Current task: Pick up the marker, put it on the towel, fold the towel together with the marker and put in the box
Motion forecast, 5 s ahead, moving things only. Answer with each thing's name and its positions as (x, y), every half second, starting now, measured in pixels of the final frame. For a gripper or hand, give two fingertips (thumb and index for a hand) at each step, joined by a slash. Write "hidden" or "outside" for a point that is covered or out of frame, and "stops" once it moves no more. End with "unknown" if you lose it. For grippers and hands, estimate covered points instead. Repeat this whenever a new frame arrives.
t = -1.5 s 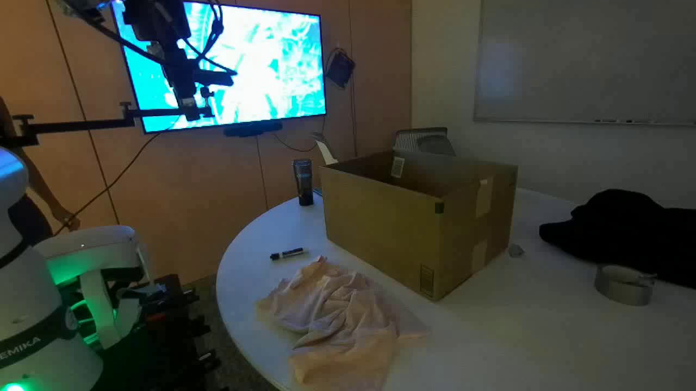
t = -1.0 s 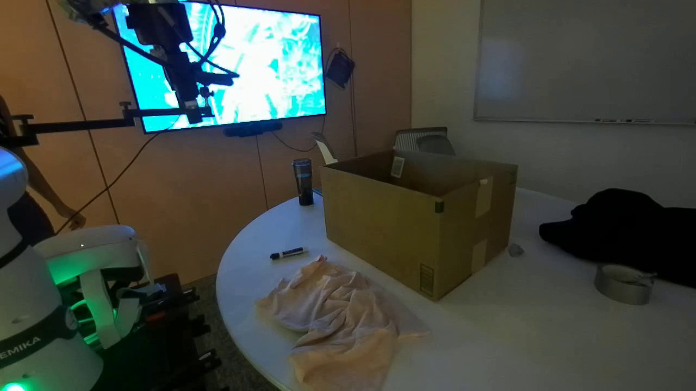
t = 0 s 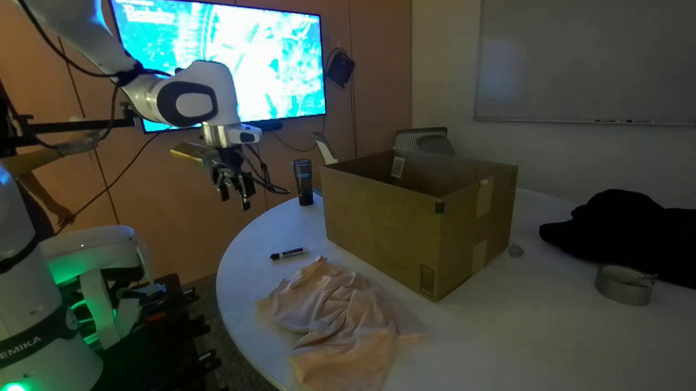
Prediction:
black and white marker: (288, 254) (288, 254) (288, 254) (288, 254) (288, 254) (288, 255) (285, 251) (301, 269) (318, 288) (328, 299) (328, 298)
human hand on the left: (87, 137)/(99, 139) (82, 143)/(95, 147) (76, 148)/(89, 153) (61, 149)/(75, 154) (65, 153)/(78, 159) (59, 141)/(73, 148) outside outside outside (31, 155)/(42, 160) (36, 145)/(49, 149)
gripper: (247, 208)/(227, 201) (271, 225)/(254, 215) (286, 244)/(272, 232) (290, 254)/(276, 241) (290, 265)/(279, 254) (286, 260)/(282, 256) (282, 257)/(279, 254) (307, 259)/(303, 257) (325, 290)/(323, 287) (323, 312)/(319, 304) (330, 292)/(321, 279)

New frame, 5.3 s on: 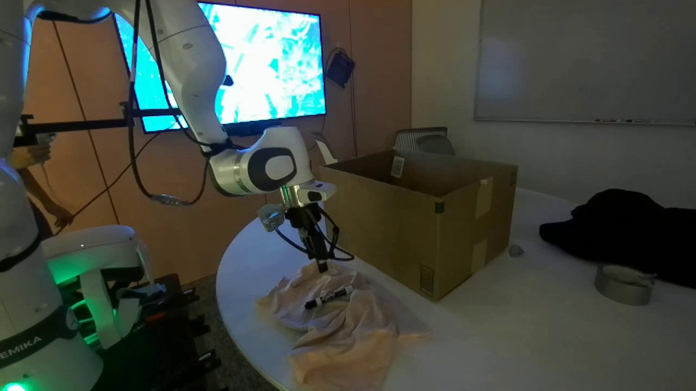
human hand on the left: (39, 139)/(52, 143) (44, 148)/(57, 154) (48, 158)/(61, 164) (46, 156)/(58, 161) outside outside outside outside outside outside outside
human hand on the right: (72, 218)/(64, 227) (71, 217)/(64, 226) (71, 216)/(63, 225) (71, 216)/(63, 225) (72, 218)/(64, 226) (72, 218)/(64, 227) (71, 218)/(64, 227) (71, 218)/(63, 227) (63, 217)/(57, 225) (56, 216)/(51, 225) (52, 216)/(46, 225)
gripper: (324, 271)/(314, 259) (301, 266)/(291, 252) (305, 280)/(296, 264) (309, 283)/(302, 271) (306, 275)/(304, 273) (305, 268)/(305, 266) (322, 275)/(322, 273) (320, 290)/(316, 277) (327, 303)/(323, 279) (317, 322)/(316, 291) (317, 358)/(315, 321)

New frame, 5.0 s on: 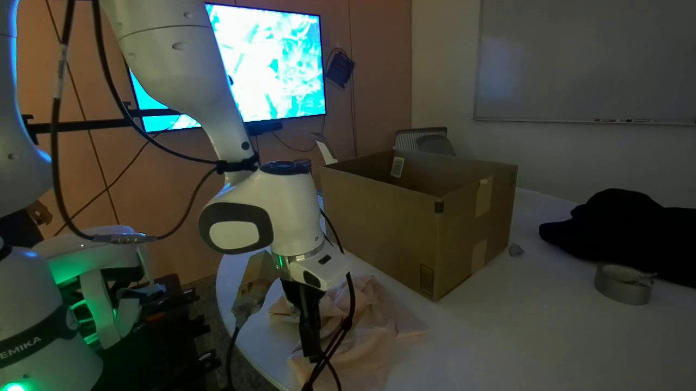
peach towel: (345, 332) (345, 332) (345, 332) (346, 332) (348, 328) (345, 316) (332, 296) (311, 284) (301, 282) stops
human hand on the left: outside outside outside outside outside outside outside (36, 142)/(48, 149) (29, 127)/(41, 133) (24, 114)/(37, 120) (43, 146)/(58, 152)
gripper: (317, 358)/(315, 321) (337, 372)/(331, 332) (339, 385)/(330, 344) (345, 390)/(337, 358) (345, 368)/(343, 360) (335, 340)/(334, 335) (320, 285)/(318, 282) (289, 253)/(287, 251) (277, 266)/(270, 262) (284, 249)/(265, 242) (301, 251)/(279, 244)

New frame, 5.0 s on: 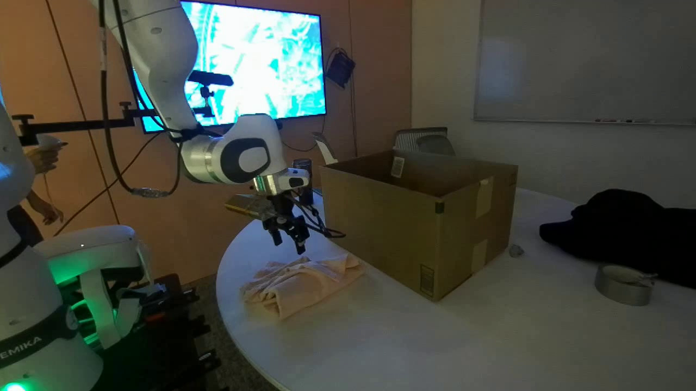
peach towel: (301, 285) (301, 285) (300, 287) (299, 289) (292, 280) (287, 251) (307, 179) (324, 135) (352, 146) (372, 155) hidden
human hand on the left: (43, 146)/(58, 152) (47, 167)/(61, 173) outside outside outside outside (54, 13)/(71, 21) (118, 41)/(134, 47) (137, 63)/(152, 69) (148, 78)/(162, 84) outside
human hand on the right: (63, 215)/(57, 224) (63, 215)/(57, 225) (65, 217)/(58, 227) (67, 219)/(59, 228) (71, 222)/(61, 231) (84, 223)/(73, 232) (122, 214)/(116, 224) (122, 213)/(116, 223) (121, 213)/(114, 222) (121, 213)/(114, 222) (127, 214)/(116, 224)
gripper: (301, 251)/(279, 244) (316, 276)/(294, 266) (322, 300)/(300, 286) (320, 305)/(305, 295) (297, 297)/(293, 293) (293, 258)/(293, 257) (318, 170)/(317, 170) (335, 131)/(334, 131) (363, 146)/(363, 146) (379, 169)/(377, 168) (377, 162)/(366, 160)

